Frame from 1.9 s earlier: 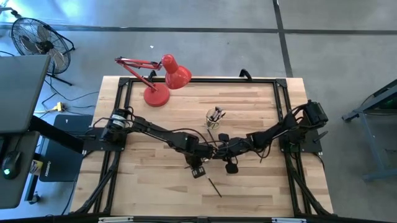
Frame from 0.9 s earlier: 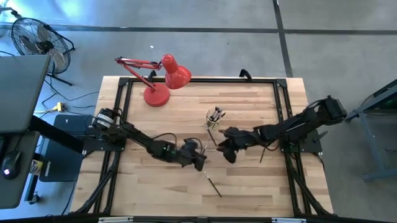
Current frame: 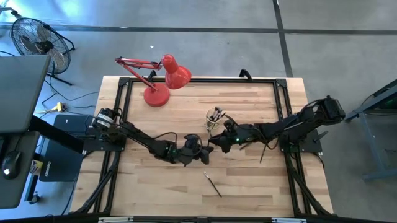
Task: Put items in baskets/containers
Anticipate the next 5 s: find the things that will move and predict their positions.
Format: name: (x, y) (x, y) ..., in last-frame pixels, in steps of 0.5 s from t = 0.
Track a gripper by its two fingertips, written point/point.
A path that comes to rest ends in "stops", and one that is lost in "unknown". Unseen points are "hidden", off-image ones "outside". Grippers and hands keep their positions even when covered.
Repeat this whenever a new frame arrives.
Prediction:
dark pencil with silver end: (208, 149) (215, 140) (215, 140) (214, 141) (215, 136) (213, 125) hidden (216, 114) stops
robot's left gripper: (214, 148)/(214, 148) (218, 145)/(219, 145) (218, 145)/(219, 145) (217, 145)/(219, 147) (214, 147)/(217, 150) (184, 129)/(187, 133) (175, 131)/(177, 134) (177, 127)/(179, 130) (177, 126)/(179, 129) stops
robot's right gripper: (209, 141)/(211, 139) (209, 140)/(210, 138) (209, 139)/(209, 139) (209, 140)/(210, 140) (210, 133)/(210, 132) (208, 114)/(209, 114) (214, 104)/(215, 104) (213, 111)/(215, 109) (211, 105)/(215, 100) (231, 116)/(233, 114) (259, 133)/(260, 133)

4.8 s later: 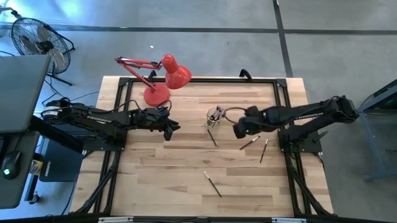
dark pencil with silver end: (264, 151) (264, 151) (264, 151) (264, 151) (260, 154) (248, 156) (240, 153) (239, 152) (236, 148) (230, 150) (223, 153)
robot's left gripper: (179, 124)/(181, 127) (179, 123)/(181, 126) (179, 123)/(180, 126) (179, 123)/(180, 126) (179, 123)/(181, 126) (180, 123)/(181, 125) (182, 124)/(184, 127) (186, 136)/(188, 138) (196, 142)/(198, 143) (213, 143)/(215, 144) (211, 146)/(213, 148)
robot's right gripper: (246, 127)/(247, 127) (260, 133)/(262, 133) (263, 139)/(268, 138) (263, 147)/(268, 147) (262, 150)/(262, 149) (243, 155)/(243, 155) (238, 150)/(238, 150) (237, 148)/(237, 148) (232, 145)/(232, 145) stops

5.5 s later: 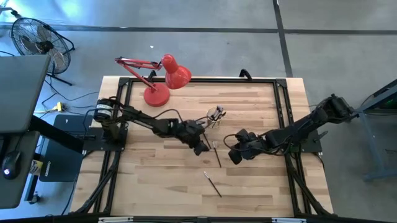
dark pencil with silver end: (206, 138) (207, 137) (207, 136) (207, 136) (207, 137) (192, 139) stops
robot's left gripper: (208, 148)/(209, 151) (198, 150)/(198, 153) (190, 149)/(190, 152) (188, 149)/(188, 153) (188, 149)/(188, 153) (189, 149)/(188, 153) (197, 148)/(195, 152) stops
robot's right gripper: (231, 148)/(231, 148) (223, 154)/(223, 154) (218, 160)/(218, 159) (219, 159)/(219, 159) (218, 160)/(222, 158) (221, 164)/(221, 164) (220, 163)/(220, 163) (218, 162)/(218, 162) (218, 162)/(218, 162) (217, 162)/(217, 161) (215, 158)/(215, 158)

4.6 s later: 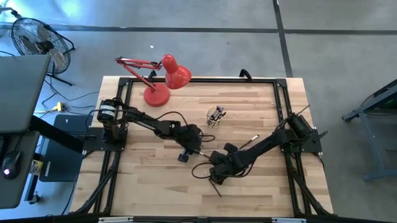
dark pencil with silver end: (210, 158) (210, 157) (208, 156) (206, 155) (202, 153) hidden hidden (202, 150) (210, 146) (226, 139) (224, 132)
robot's left gripper: (200, 151)/(199, 154) (198, 150)/(197, 153) (196, 151)/(196, 152) (196, 151)/(196, 151) (199, 151)/(199, 151) (200, 151)/(200, 152) (203, 151)/(202, 152) (198, 145)/(196, 151) (195, 136)/(194, 142) (211, 132)/(211, 138) (214, 123)/(216, 127)
robot's right gripper: (217, 161)/(217, 161) (215, 157)/(215, 157) (214, 156)/(214, 156) (212, 155)/(214, 152) (213, 159)/(215, 152) (221, 161)/(222, 158) (222, 160)/(222, 159) (222, 160)/(222, 160) (228, 159)/(228, 159) (228, 145)/(228, 145) (223, 139)/(223, 139)

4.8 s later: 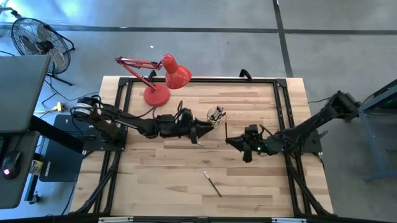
dark pencil with silver end: (226, 133) (220, 132) (220, 132) (221, 131) (222, 131) (223, 131) (218, 119) (217, 114) (218, 111) stops
robot's left gripper: (213, 124)/(214, 128) (216, 122)/(218, 126) (216, 119)/(218, 122) (226, 124)/(229, 127) (226, 123)/(228, 126) (228, 127)/(228, 127) (224, 119)/(224, 119) (221, 110)/(222, 110) (225, 106)/(225, 106) (221, 104)/(221, 105) (219, 101)/(223, 107)
robot's right gripper: (226, 140)/(226, 140) (222, 140)/(222, 140) (222, 141)/(222, 141) (222, 138)/(222, 138) (223, 137)/(223, 137) (223, 139)/(223, 139) (224, 142)/(225, 138) (224, 140)/(226, 136) (225, 135)/(228, 131) (227, 130)/(229, 127) (226, 127)/(228, 125)

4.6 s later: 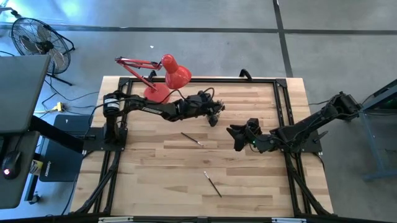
robot's left gripper: (221, 104)/(222, 106) (220, 100)/(224, 107) (220, 105)/(223, 113) (209, 138)/(209, 139) (192, 146)/(192, 146) (177, 135)/(177, 135) (175, 131)/(175, 131) (176, 131)/(176, 131) (178, 131)/(178, 131) stops
robot's right gripper: (227, 129)/(230, 126) (225, 127)/(228, 125) (224, 135)/(226, 133) (225, 141)/(226, 139) (227, 149)/(227, 149) (211, 153)/(211, 153) (203, 139)/(203, 139) (206, 140)/(206, 140) (208, 144)/(210, 142) (204, 149)/(206, 145) (203, 146)/(204, 144)

